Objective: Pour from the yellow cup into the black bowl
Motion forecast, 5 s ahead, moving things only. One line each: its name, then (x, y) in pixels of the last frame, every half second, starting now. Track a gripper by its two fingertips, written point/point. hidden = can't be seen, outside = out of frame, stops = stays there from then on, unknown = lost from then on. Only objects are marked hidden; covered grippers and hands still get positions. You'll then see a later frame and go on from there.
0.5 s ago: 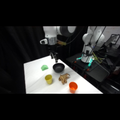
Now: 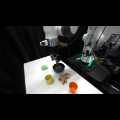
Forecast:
yellow cup: (49, 79) (49, 79) (49, 79) (49, 79) (49, 79) (49, 79) (48, 80) (50, 75) (53, 68) (56, 62) (59, 64)
gripper: (53, 60)/(57, 64) (49, 66)/(54, 72) (47, 72)/(52, 78) (48, 75)/(52, 81) (49, 78)/(52, 83) (50, 82)/(51, 83) (50, 82)/(50, 82) (49, 77)/(49, 78) (51, 67)/(51, 68) (57, 64)/(58, 64) (60, 65)/(61, 66)

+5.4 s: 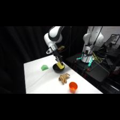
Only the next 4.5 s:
yellow cup: (60, 65) (61, 66) (60, 67) (55, 65) (53, 63) (52, 63) (49, 67) (47, 71) (47, 75) (47, 78)
gripper: (62, 65)/(63, 65) (63, 65)/(63, 64) (62, 66)/(62, 65) (56, 65)/(57, 64) (54, 63)/(55, 63) (54, 63)/(54, 63) (51, 68)/(51, 69) (49, 75)/(49, 76) (49, 80)/(49, 81) (49, 81)/(49, 82)

